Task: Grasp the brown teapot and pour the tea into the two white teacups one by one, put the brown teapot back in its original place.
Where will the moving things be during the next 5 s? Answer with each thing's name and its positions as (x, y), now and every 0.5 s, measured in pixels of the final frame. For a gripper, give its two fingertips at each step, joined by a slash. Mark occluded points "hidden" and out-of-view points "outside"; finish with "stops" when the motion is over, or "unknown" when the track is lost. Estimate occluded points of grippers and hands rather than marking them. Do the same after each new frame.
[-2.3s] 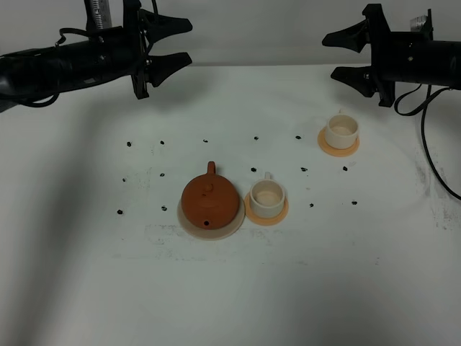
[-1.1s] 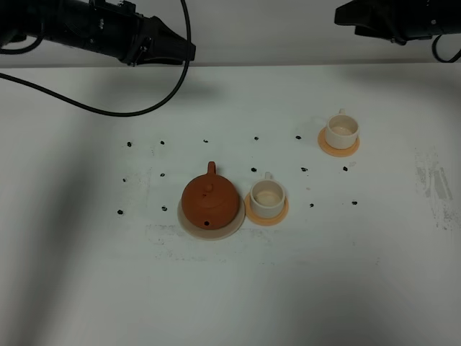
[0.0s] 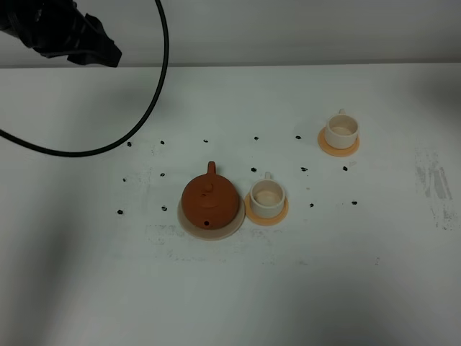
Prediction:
brown teapot: (210, 200) (210, 200) (210, 200) (210, 200) (210, 200) (210, 200) (211, 199) (212, 197) (213, 195) (213, 192) (214, 191)
round beige saucer: (211, 211) (211, 211) (211, 211) (211, 211) (211, 211) (211, 211) (212, 210) (213, 207) (215, 204) (216, 201) (216, 200)
left gripper: (117, 61)/(119, 53) (148, 77)/(146, 71) (179, 95)/(174, 90) (216, 116)/(206, 115) (234, 143)/(220, 144) (234, 158)/(222, 162) (230, 162)/(218, 166) (225, 165)/(212, 166) (220, 167)/(208, 167) (212, 170)/(204, 164) (207, 170)/(202, 162)

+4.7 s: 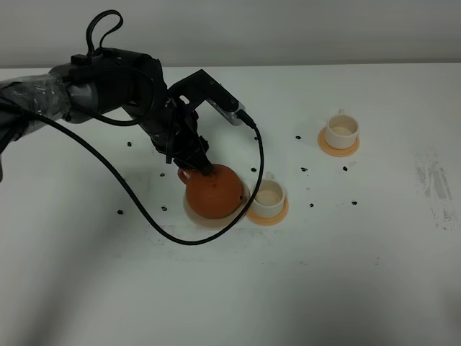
left gripper: (209, 172)/(203, 163) (206, 169)/(201, 161) (194, 165)/(188, 156) (179, 158)/(171, 149) (188, 161)/(178, 153) (205, 166)/(193, 160) (203, 172)/(191, 165) (199, 178)/(187, 170) (193, 183)/(182, 174) (180, 184)/(170, 173) (172, 191)/(167, 179)

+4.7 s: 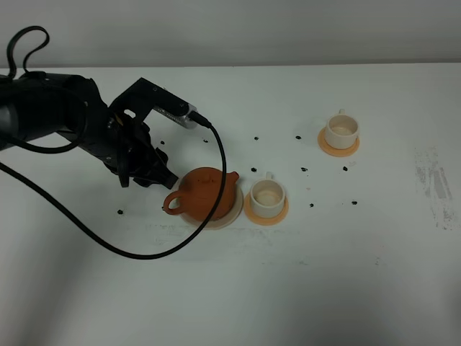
brown teapot: (205, 194) (205, 194) (205, 194) (205, 194) (205, 194) (205, 194) (205, 194) (205, 193) (204, 191) (203, 185) (209, 163)
left gripper: (174, 184)/(165, 173) (171, 197)/(169, 184) (167, 211)/(173, 195) (171, 214)/(177, 197) (177, 215)/(182, 199) (180, 212)/(185, 200) (179, 209)/(182, 200) (178, 206)/(181, 200) (176, 202)/(178, 196) (173, 195)/(176, 188) (176, 170)/(179, 164)

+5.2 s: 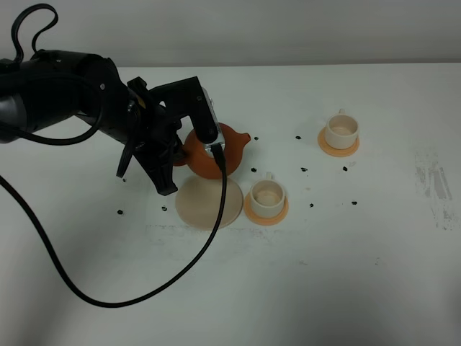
brown teapot: (213, 151) (223, 151) (229, 155) (229, 158) (230, 160) (229, 160) (230, 155) (233, 151) (235, 149) (238, 148) (239, 148)
left gripper: (181, 159)/(184, 152) (192, 153)/(193, 147) (199, 150)/(200, 145) (201, 149)/(203, 143) (203, 149)/(206, 143) (203, 147)/(206, 141) (205, 140)/(208, 134) (210, 134)/(214, 129) (213, 132)/(216, 127) (216, 131)/(220, 126) (218, 130)/(223, 126)

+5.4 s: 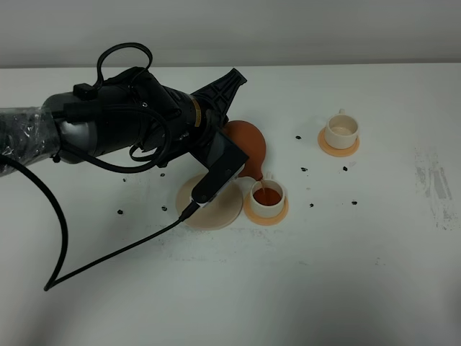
brown teapot: (238, 149) (236, 149) (237, 150) (241, 153) (251, 159) (270, 195) (264, 242) (260, 249) (266, 230) (290, 157) (293, 117)
left gripper: (218, 130)/(222, 126) (217, 130)/(221, 125) (217, 131)/(221, 127) (217, 136)/(221, 131) (222, 147)/(224, 141) (232, 189)/(233, 182) (225, 242)/(225, 234) (223, 253)/(223, 246) (230, 236)/(229, 229) (255, 166)/(254, 158) (264, 123)/(264, 116)

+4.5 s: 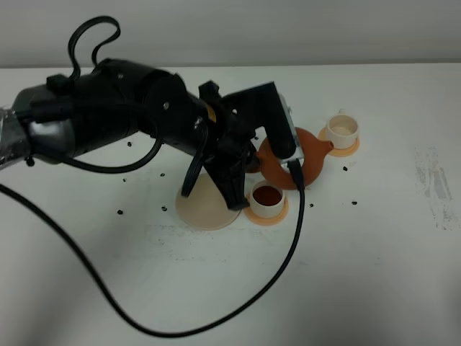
brown teapot: (290, 159) (293, 118) (295, 95) (298, 96) (299, 98) (301, 100) (303, 100) (307, 97) (312, 92) stops
left gripper: (254, 167)/(254, 160) (264, 124)/(263, 118) (270, 98)/(270, 92) (273, 96)/(273, 90) (275, 94)/(276, 88) (277, 92)/(279, 86) (280, 90)/(282, 84) (285, 85)/(288, 79) (291, 78)/(295, 73) (296, 75)/(300, 70) (298, 74)/(303, 69)

